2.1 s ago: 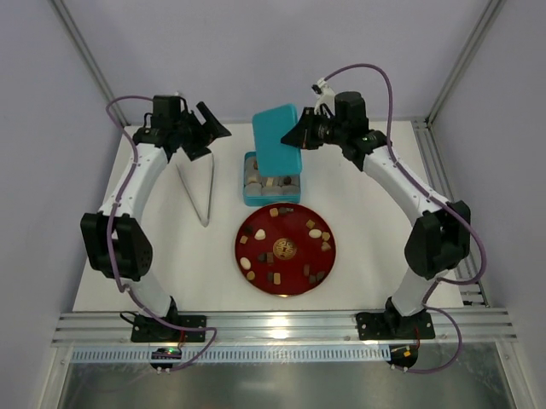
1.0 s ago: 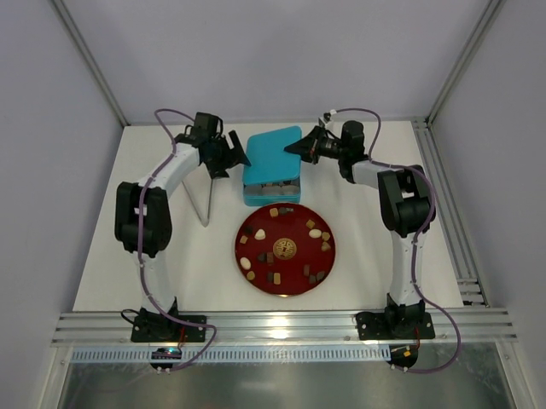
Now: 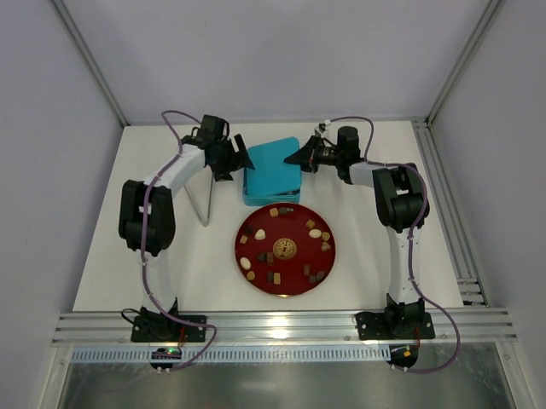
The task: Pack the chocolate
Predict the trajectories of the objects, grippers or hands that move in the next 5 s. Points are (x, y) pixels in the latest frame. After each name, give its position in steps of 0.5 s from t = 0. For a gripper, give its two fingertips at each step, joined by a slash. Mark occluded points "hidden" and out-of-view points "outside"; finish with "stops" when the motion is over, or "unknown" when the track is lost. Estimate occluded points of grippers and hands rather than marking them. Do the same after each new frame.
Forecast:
robot's left gripper: (234, 178)/(253, 168) (234, 180)/(254, 170) (235, 181)/(254, 171) (235, 184)/(255, 174) (238, 183)/(258, 173) (239, 181)/(259, 171) (239, 182)/(259, 173) (238, 186)/(258, 177) (239, 185)/(258, 176) (242, 182)/(261, 172) (246, 183)/(265, 172)
robot's right gripper: (284, 162)/(285, 165) (291, 164)/(292, 170) (295, 168)/(298, 174) (297, 169)/(301, 174) (298, 171)/(303, 175) (299, 170)/(305, 175) (301, 169)/(308, 174) (305, 167)/(312, 172) (305, 173)/(311, 177) stops

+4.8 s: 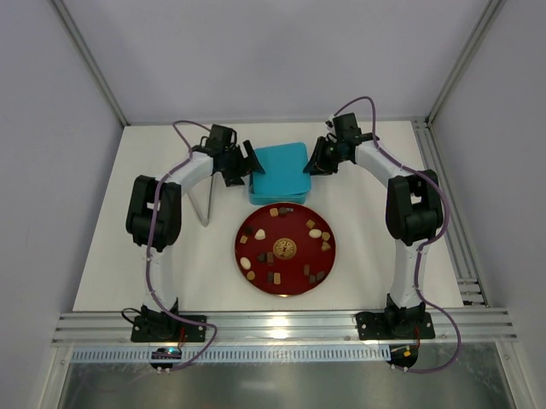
robot's left gripper: (245, 183)/(264, 172) (248, 183)/(266, 172) (249, 183)/(267, 172) (249, 183)/(266, 172) (250, 187)/(266, 177) (249, 192)/(265, 183) (247, 196)/(262, 187) (247, 197)/(262, 188) (247, 190)/(264, 181) stops
robot's right gripper: (304, 172)/(309, 174) (305, 174)/(310, 176) (302, 176)/(307, 178) (301, 178)/(306, 180) (300, 179)/(308, 181) (298, 179)/(308, 182) (298, 180)/(309, 182) (298, 182)/(306, 182) stops

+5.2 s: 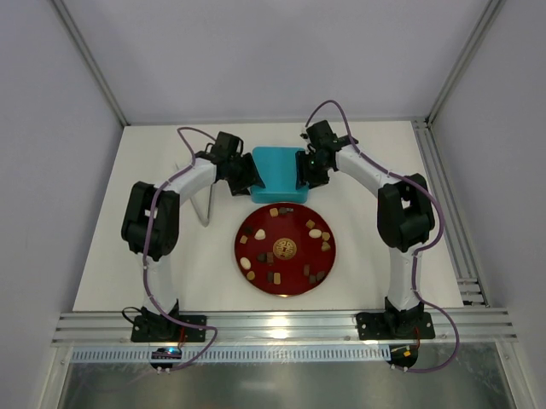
robot's left gripper: (250, 193)/(263, 187) (246, 190)/(264, 182) (244, 172)/(262, 163) (246, 176)/(263, 168) (249, 180)/(262, 171) (250, 188)/(263, 180) (237, 179)/(252, 172) (233, 168)/(248, 162) (235, 156)/(247, 152) (239, 160)/(249, 156) (239, 159)/(250, 155)
robot's right gripper: (297, 189)/(309, 188) (299, 186)/(313, 186) (298, 168)/(315, 170) (296, 165)/(313, 168) stops

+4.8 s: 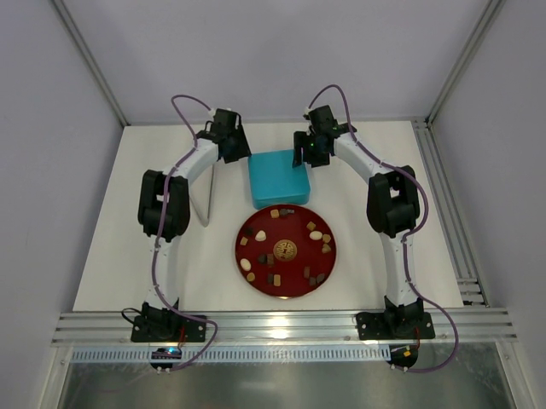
robot's left gripper: (239, 159)/(250, 155) (237, 159)/(249, 155) (247, 188)/(259, 186) (248, 186)/(259, 184) (248, 193)/(257, 191) (246, 185)/(259, 182) (242, 156)/(254, 153) (242, 158)/(254, 155) (238, 158)/(250, 155) (237, 159)/(249, 155) (225, 149)/(239, 145)
robot's right gripper: (294, 167)/(311, 167) (295, 167)/(312, 167) (294, 167)/(311, 168) (294, 168)/(311, 168) (295, 168)/(312, 169) (295, 168)/(312, 169) (295, 169)/(312, 169) (295, 169)/(313, 170) (293, 170)/(309, 171) (294, 169)/(310, 170) (311, 154)/(328, 158)

